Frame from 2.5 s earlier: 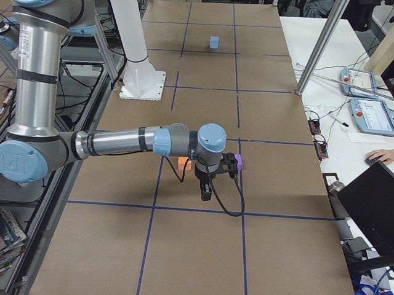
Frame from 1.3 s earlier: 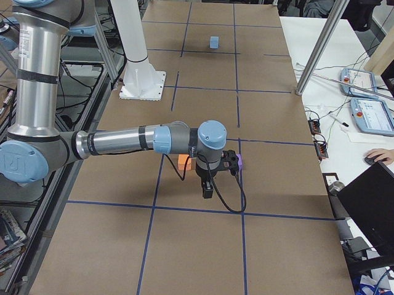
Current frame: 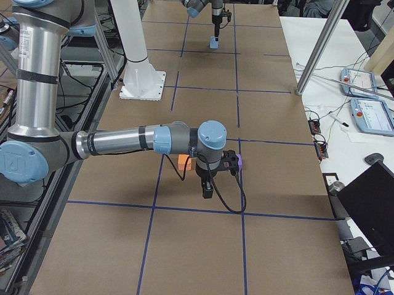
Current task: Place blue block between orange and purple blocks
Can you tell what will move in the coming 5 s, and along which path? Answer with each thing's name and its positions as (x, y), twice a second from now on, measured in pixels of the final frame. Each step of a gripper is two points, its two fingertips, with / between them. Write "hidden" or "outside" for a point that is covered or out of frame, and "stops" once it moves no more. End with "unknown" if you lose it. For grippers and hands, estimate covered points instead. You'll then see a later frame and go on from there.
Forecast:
light blue block: (214, 42) (214, 42) (214, 42) (214, 52) (213, 63) (213, 73) (212, 78) (211, 84) stops
left gripper: (207, 198)/(207, 195) (207, 198)/(207, 196) (207, 199)/(207, 197) (207, 199)/(207, 196) (208, 198)/(208, 196) (208, 198)/(208, 195) (209, 198)/(209, 195) (209, 197)/(209, 195) (219, 179)/(219, 177) (233, 154)/(233, 151) (238, 130)/(238, 128)
right gripper: (217, 41)/(217, 39) (215, 44)/(215, 41) (212, 47)/(212, 43) (212, 56)/(212, 52) (212, 67)/(212, 62) (211, 76)/(212, 72) (213, 79)/(213, 75) (215, 82)/(215, 78) (219, 60)/(219, 57) (223, 29)/(223, 27) (226, 9)/(226, 7)

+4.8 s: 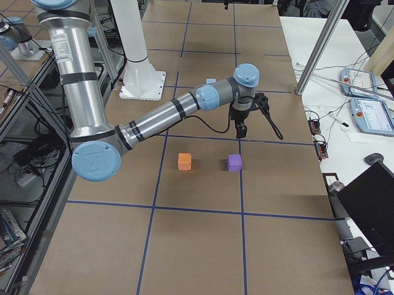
light blue block: (211, 85) (211, 85) (211, 85) (211, 85) (211, 85) (211, 85) (212, 85) (216, 90) (220, 107) (221, 126) (215, 145)
left gripper: (241, 138)/(241, 135) (234, 117)/(234, 115) (226, 97)/(226, 95) (218, 79)/(218, 76) (215, 83)/(215, 80) (211, 87)/(212, 84) (211, 89)/(211, 85) (214, 93)/(214, 89) (218, 110)/(219, 106) (219, 129)/(221, 125) (213, 150)/(214, 145)

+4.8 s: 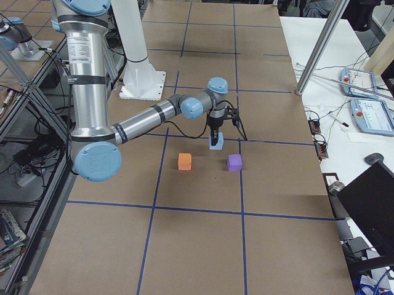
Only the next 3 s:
light blue block: (216, 141) (214, 151) (211, 157) (209, 159) (207, 160) hidden hidden
left gripper: (214, 146)/(215, 141) (211, 156)/(212, 151) (210, 162)/(211, 157) (213, 164)/(213, 159) (214, 170)/(214, 165) (211, 193)/(211, 190) (210, 205)/(210, 203)

